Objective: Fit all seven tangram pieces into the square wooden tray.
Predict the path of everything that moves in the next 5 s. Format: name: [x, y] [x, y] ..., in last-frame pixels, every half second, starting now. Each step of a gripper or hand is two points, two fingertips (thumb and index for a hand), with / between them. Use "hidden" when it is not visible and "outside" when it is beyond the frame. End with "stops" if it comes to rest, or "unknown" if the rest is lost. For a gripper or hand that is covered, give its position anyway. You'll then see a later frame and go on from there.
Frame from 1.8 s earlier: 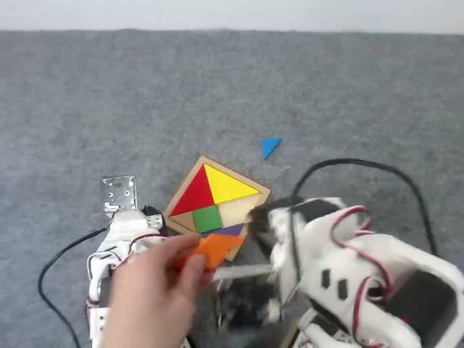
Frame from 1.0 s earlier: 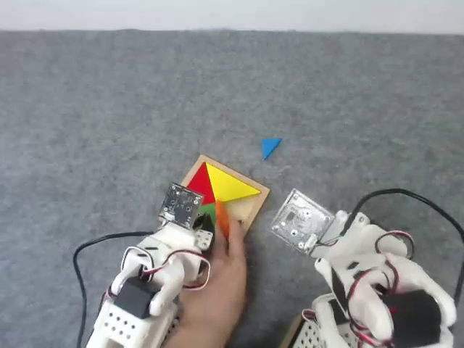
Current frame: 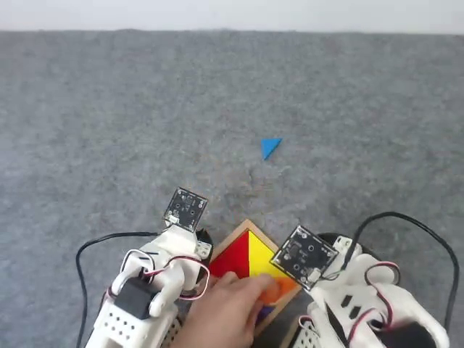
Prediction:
square wooden tray: [249, 278] [248, 277] [247, 276] [246, 276] [246, 272] [246, 262] [245, 259] [242, 255] [239, 239] stops
large red triangle: [233, 260] [232, 259] [232, 258] [231, 257] [230, 254] [226, 246] [224, 243] [219, 244] [215, 238] stops
large yellow triangle: [265, 260] [264, 260] [263, 259] [262, 259] [261, 253] [256, 239] [254, 234] [247, 231] [236, 215] stops
green square: hidden hidden hidden hidden hidden [237, 270] [237, 271] [236, 270] [239, 254] stops
purple triangle: [252, 315] hidden hidden hidden [250, 308] [255, 295] [257, 290] [258, 284] [264, 260] stops
orange parallelogram: [273, 290] [270, 292] [269, 290] [269, 289] [270, 284] [270, 267] [270, 261] [268, 254] [265, 227] stops
right gripper: [314, 241]/[320, 235] [314, 241]/[320, 235] [314, 241]/[320, 235] [314, 241]/[320, 235] [314, 241]/[320, 235] [314, 241]/[320, 235] [314, 240]/[320, 234] [316, 239]/[322, 233] [315, 235]/[320, 229] [302, 217]/[310, 212] [282, 190]/[292, 185]
human hand: [260, 302]/[273, 283] [260, 300]/[257, 281] [263, 299]/[255, 278] [258, 303]/[258, 278] [251, 305]/[258, 275] [248, 298]/[253, 262] [252, 295]/[255, 254] [273, 311]/[249, 254] [244, 328]/[251, 251] outside outside

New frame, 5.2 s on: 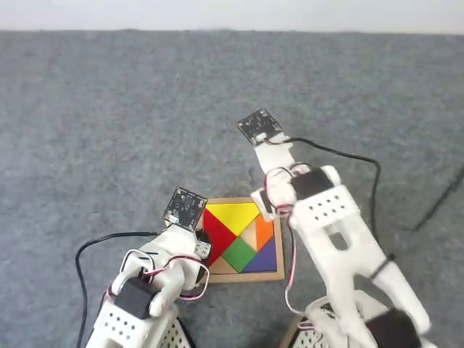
left gripper: [199, 232]/[205, 234] [196, 232]/[202, 234] [174, 233]/[180, 235] [148, 233]/[154, 236] [148, 233]/[154, 236] [148, 233]/[154, 236] [147, 233]/[153, 236] [144, 233]/[150, 236] stops
right gripper: [274, 180]/[286, 174] [267, 157]/[285, 155] [263, 140]/[283, 143] [262, 138]/[283, 143] [263, 142]/[283, 145] [265, 145]/[283, 145] [266, 149]/[283, 144] [265, 143]/[283, 142] [265, 138]/[282, 139] [266, 141]/[284, 139] [267, 143]/[284, 138]

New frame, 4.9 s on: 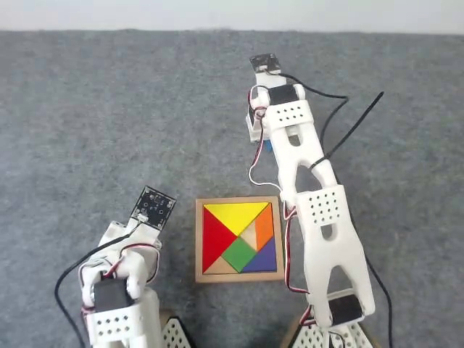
small blue triangle: [273, 143] [273, 143] [273, 143] [273, 143] hidden hidden hidden hidden hidden hidden [270, 186]
right gripper: [268, 142]/[284, 138] [266, 145]/[282, 137] [265, 147]/[280, 137] [263, 150]/[278, 137] [266, 149]/[280, 137] [268, 149]/[281, 138] [269, 148]/[281, 138] [270, 148]/[281, 138] [270, 148]/[281, 138] [266, 158]/[282, 150] [257, 187]/[275, 179]

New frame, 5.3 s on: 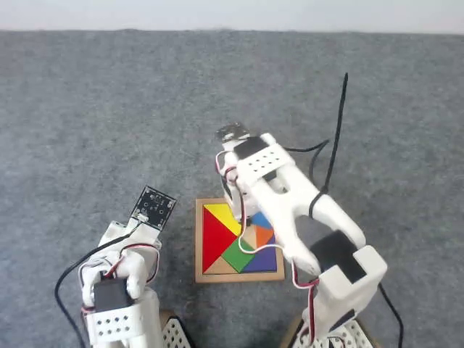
small blue triangle: [262, 220] [255, 228] [256, 230] [257, 229] [257, 227] [257, 229] [257, 231] [255, 232] [251, 236] stops
right gripper: [249, 222]/[265, 212] [243, 231]/[258, 220] [244, 231]/[259, 221] [259, 225]/[273, 214] [273, 220]/[284, 208] [269, 224]/[277, 213] [264, 228]/[269, 217] [262, 231]/[265, 220] [261, 233]/[264, 222] [269, 215]/[275, 205] [283, 205]/[290, 197]

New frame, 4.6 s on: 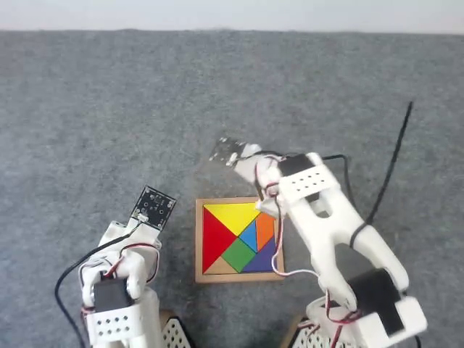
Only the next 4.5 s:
right gripper: [271, 212]/[278, 202] [286, 204]/[294, 196] [283, 180]/[291, 176] [287, 203]/[294, 199] stops

